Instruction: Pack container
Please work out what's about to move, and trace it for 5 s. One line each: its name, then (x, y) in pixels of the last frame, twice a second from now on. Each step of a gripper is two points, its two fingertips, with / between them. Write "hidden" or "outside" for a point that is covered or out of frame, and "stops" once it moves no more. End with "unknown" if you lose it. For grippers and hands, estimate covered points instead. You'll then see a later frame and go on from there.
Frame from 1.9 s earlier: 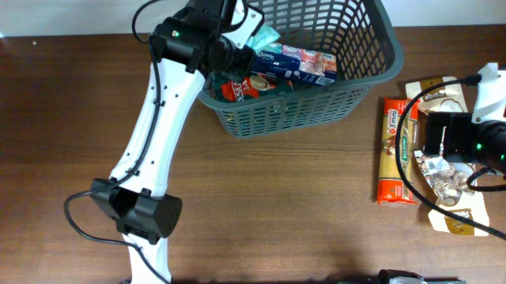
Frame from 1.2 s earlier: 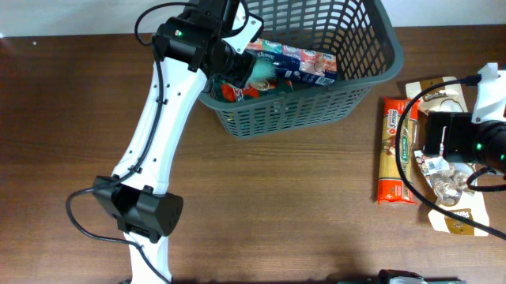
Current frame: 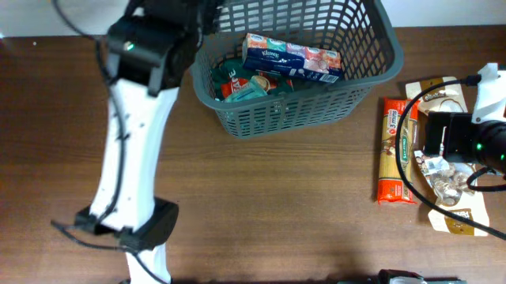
robot's left gripper: outside (32, 63)/(91, 55) outside/(44, 111) (46, 185)/(96, 168) (105, 173)/(152, 163) (100, 168)/(147, 166) (95, 167)/(140, 165) (63, 199)/(104, 175) (52, 209)/(92, 178) (57, 206)/(98, 177) (58, 206)/(98, 177)
robot's right gripper: (428, 126)/(490, 127) (428, 126)/(490, 127) (428, 126)/(490, 127) (429, 126)/(490, 127) (428, 126)/(490, 127) (428, 126)/(490, 127) (428, 126)/(490, 127) (428, 126)/(490, 127) (428, 126)/(490, 127) (428, 126)/(490, 127) (421, 128)/(478, 131)

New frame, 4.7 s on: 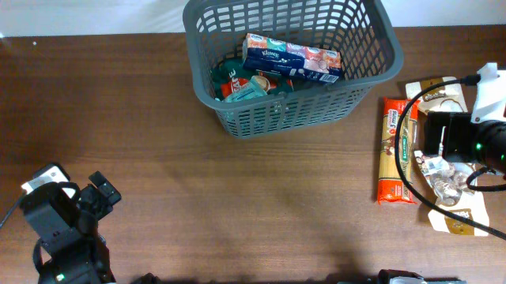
robot's right gripper: (427, 126)/(488, 127) (431, 130)/(484, 140) (474, 127)/outside (460, 132)/(499, 156) (472, 120)/outside (462, 101)/(504, 116) (456, 52)/(503, 60) (455, 24)/(499, 35) (430, 77)/(469, 88) (420, 99)/(461, 108) (428, 110)/(477, 119)

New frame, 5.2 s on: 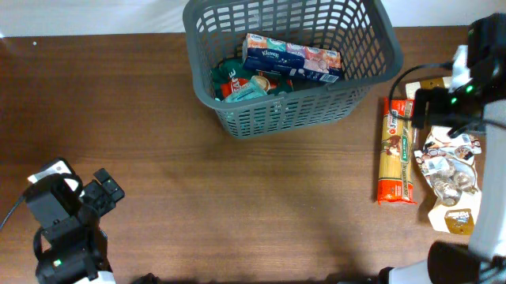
robot's right gripper: (416, 121)/(469, 126) (423, 160)/(481, 170) (441, 195)/(501, 217) (445, 223)/(503, 251) (443, 208)/(498, 237) (444, 188)/(479, 223) (454, 185)/(484, 221) outside outside outside (463, 141)/(503, 155)

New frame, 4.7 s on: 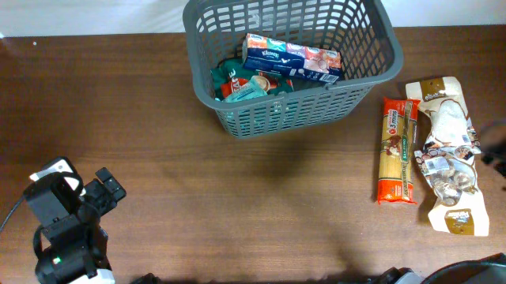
robot's right gripper: (483, 147)/outside (474, 165)/outside (471, 164)/outside (457, 166)/(501, 164) (446, 172)/(485, 171) (441, 172)/(477, 171) (441, 177)/(478, 178) (447, 184)/(485, 187) (448, 196)/(484, 204) (447, 190)/(482, 198) (443, 190)/(476, 198)

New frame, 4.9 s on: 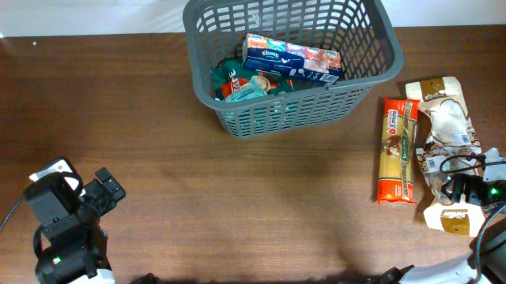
cream and brown pouch with clear window: (451, 190) (447, 186) (440, 186) (436, 186) stops
robot's right gripper: (443, 190)/(476, 198) (454, 191)/(464, 194) (460, 190)/(461, 190) (442, 187)/(475, 194) (438, 183)/(468, 187) (452, 176)/(484, 181) (413, 161)/(447, 154) (424, 167)/(460, 163) (431, 174)/(467, 175) (426, 174)/(461, 175) (422, 177)/(456, 178)

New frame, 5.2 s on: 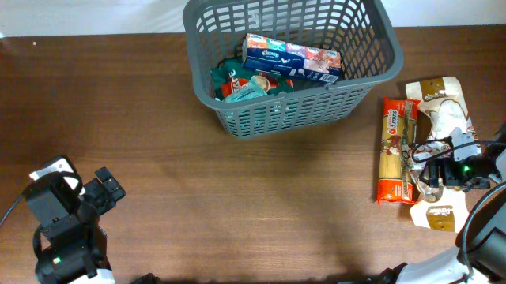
cream and brown pouch with clear window: (436, 186) (438, 186) (441, 184) (445, 177) (460, 149) (479, 93) (455, 43) (387, 46) (342, 58) (341, 46) (340, 34)
robot's left gripper: (65, 200)/(106, 174) (65, 200)/(106, 174) (65, 200)/(106, 174) (65, 200)/(106, 174) (65, 200)/(105, 174) (64, 198)/(104, 172) (65, 194)/(105, 169) (67, 193)/(107, 168) stops
robot's right gripper: (421, 178)/(454, 179) (420, 178)/(453, 179) (427, 181)/(443, 181) (432, 180)/(437, 180) (452, 147)/(458, 147) (472, 89)/(477, 88) (454, 19)/(462, 14) (382, 18)/(388, 14) (338, 53)/(343, 51) (325, 36)/(330, 32) outside

